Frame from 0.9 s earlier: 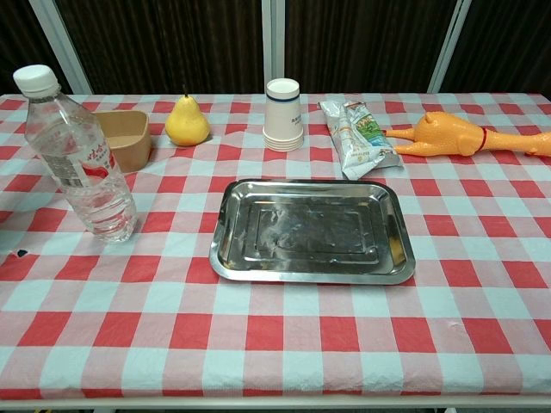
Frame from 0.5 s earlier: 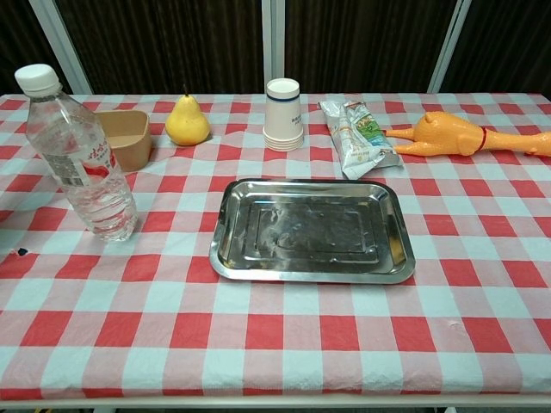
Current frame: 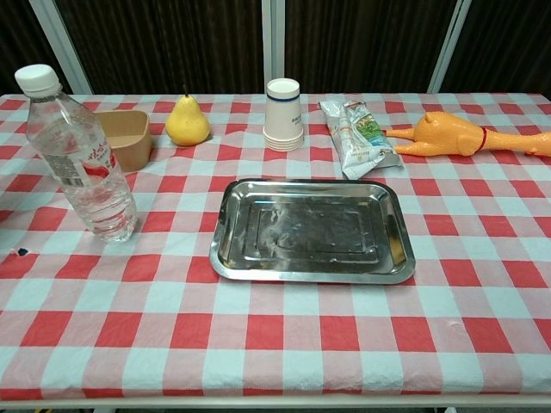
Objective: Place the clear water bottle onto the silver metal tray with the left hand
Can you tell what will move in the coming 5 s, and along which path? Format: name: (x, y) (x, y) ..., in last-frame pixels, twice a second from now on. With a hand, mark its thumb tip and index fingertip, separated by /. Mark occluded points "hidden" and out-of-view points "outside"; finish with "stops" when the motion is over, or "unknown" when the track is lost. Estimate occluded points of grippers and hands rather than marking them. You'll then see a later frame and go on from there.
clear water bottle: (79, 159) (79, 159) (79, 159) (80, 161) (82, 131) (109, 10) (121, 36) (127, 50) (176, 70) (159, 56) (168, 59)
black five-fingered robot hand: outside outside (53, 175)/(60, 92) (84, 175)/(96, 114) (100, 136)/(101, 88) outside (143, 24)/(129, 0) (150, 40)/(139, 0) (199, 61)/(188, 12) (183, 49)/(172, 3) (192, 51)/(181, 4)

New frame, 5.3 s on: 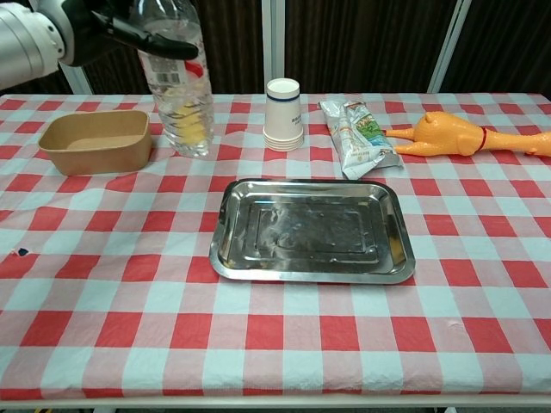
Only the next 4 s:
clear water bottle: (173, 60) (220, 79) (245, 121) (250, 144) (260, 159) (263, 161) stops
black five-fingered robot hand: (197, 52)/(186, 5) (244, 68)/(234, 25) (271, 114)/(264, 77) (277, 143)/(268, 101) (287, 158)/(279, 110) (289, 149)/(293, 70) (297, 116)/(300, 30) outside outside

